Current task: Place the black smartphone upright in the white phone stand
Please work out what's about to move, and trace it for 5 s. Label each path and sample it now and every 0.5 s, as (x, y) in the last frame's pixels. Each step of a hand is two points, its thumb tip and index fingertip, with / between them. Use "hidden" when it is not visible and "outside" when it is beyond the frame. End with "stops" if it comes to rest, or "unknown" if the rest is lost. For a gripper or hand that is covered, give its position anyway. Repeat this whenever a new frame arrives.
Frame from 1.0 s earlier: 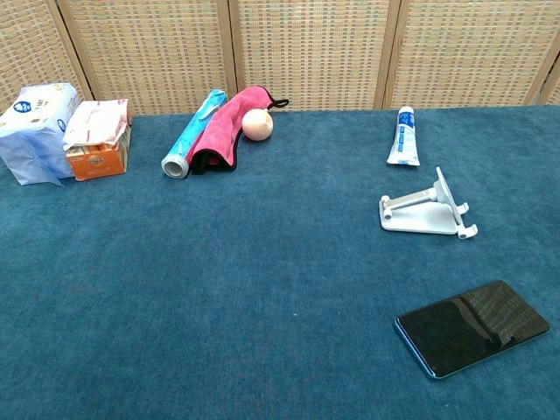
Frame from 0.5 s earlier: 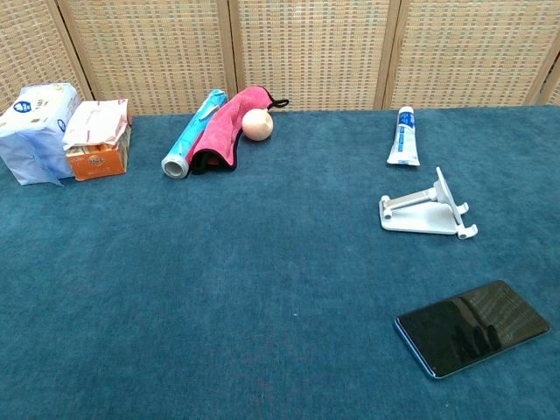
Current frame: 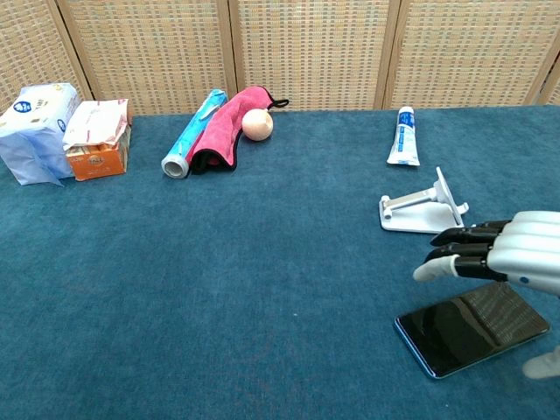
black smartphone: (472, 328) (472, 328) (472, 329) (473, 329) (479, 298) (490, 182) (476, 157) (457, 149) (447, 151) (441, 161) (442, 173)
five-fingered robot hand: (526, 369)/(416, 276) (501, 379)/(398, 295) (492, 380)/(397, 302) (485, 378)/(401, 306) (478, 337)/(408, 264) (480, 196)/(446, 139) (462, 163)/(444, 113) (442, 155)/(431, 108) (433, 157)/(420, 111) (426, 165)/(412, 121) (425, 177)/(411, 133)

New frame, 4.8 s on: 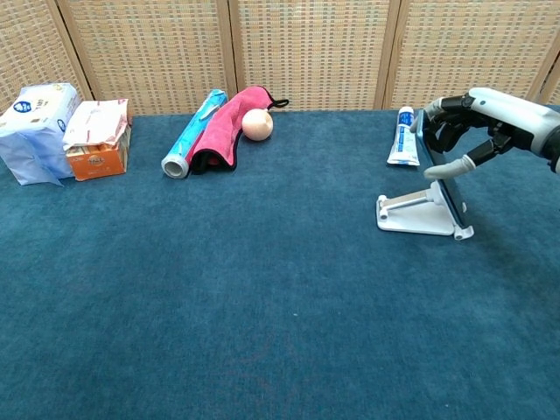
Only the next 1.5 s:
five-fingered robot hand: (426, 173)/(412, 129) (424, 184)/(410, 139) (426, 186)/(408, 102) (487, 167)/(465, 67)

